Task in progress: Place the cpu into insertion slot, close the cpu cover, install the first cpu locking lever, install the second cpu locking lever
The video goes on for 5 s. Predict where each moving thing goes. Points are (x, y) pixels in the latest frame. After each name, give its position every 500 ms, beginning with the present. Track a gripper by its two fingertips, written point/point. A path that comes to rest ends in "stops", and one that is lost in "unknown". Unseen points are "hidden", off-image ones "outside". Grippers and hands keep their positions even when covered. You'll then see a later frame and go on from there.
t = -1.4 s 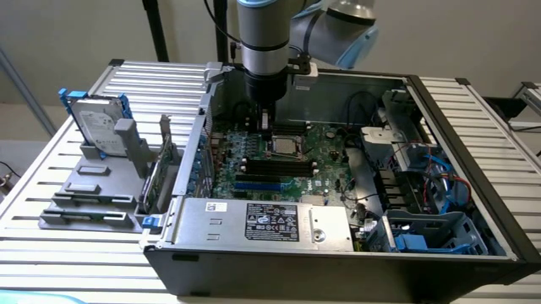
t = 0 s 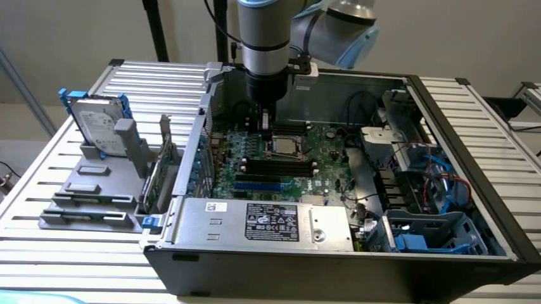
gripper: (267, 140)/(267, 139) (276, 139)/(276, 139) (287, 136)/(287, 136) (298, 131)/(298, 131) (310, 127)/(310, 127) (321, 126)/(321, 126) (329, 126)/(329, 126) (332, 128)/(332, 128) (331, 131)/(331, 131) (329, 134)/(329, 134) (323, 134)/(323, 134)

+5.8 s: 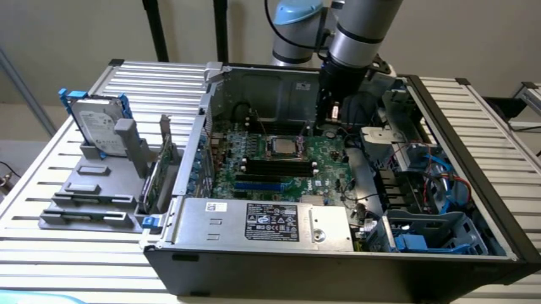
first metal CPU locking lever: (308, 146) (305, 145) (303, 144) (300, 144) (296, 144) (293, 144) (289, 145) (287, 146) (286, 147) stops
gripper: (317, 135)/(317, 135) (312, 135)/(312, 135) (307, 135)/(307, 135) (300, 135)/(300, 135) (293, 136)/(293, 135) (284, 135)/(284, 135) (278, 137)/(278, 137) (273, 140)/(273, 139) (269, 142)/(269, 141) stops

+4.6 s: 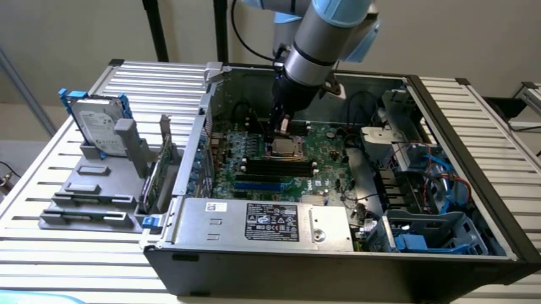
gripper: (269, 142)/(269, 142) (269, 142)/(269, 142) (269, 143)/(269, 143) (269, 145)/(269, 145) (269, 146)/(269, 146) (269, 147)/(269, 147) (269, 148)/(269, 148) (269, 146)/(269, 146) (266, 144)/(266, 144) (260, 146)/(260, 146) (257, 145)/(257, 145)

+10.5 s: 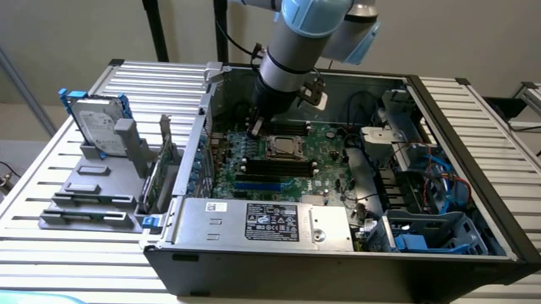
gripper: (254, 138)/(254, 138) (251, 138)/(251, 137) (250, 134)/(250, 134) (249, 130)/(249, 130) (249, 129)/(250, 129) (250, 129)/(250, 128) (250, 128)/(250, 128) (250, 127)/(250, 127) (249, 126)/(249, 126) (247, 124)/(247, 124) (247, 121)/(247, 121)

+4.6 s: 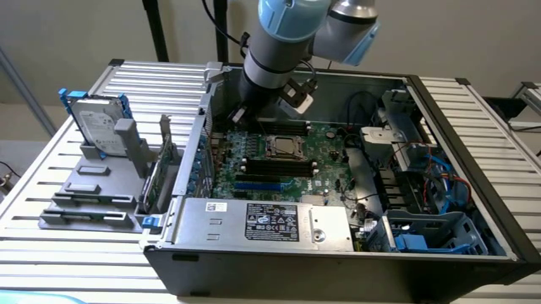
gripper: (247, 123)/(247, 123) (247, 121)/(247, 121) (249, 120)/(249, 120) (248, 119)/(249, 118) (248, 118)/(249, 118) (248, 118)/(249, 118) (249, 117)/(249, 117) (250, 116)/(250, 115) (252, 115)/(252, 115) (255, 114)/(255, 114) (259, 114)/(259, 114)

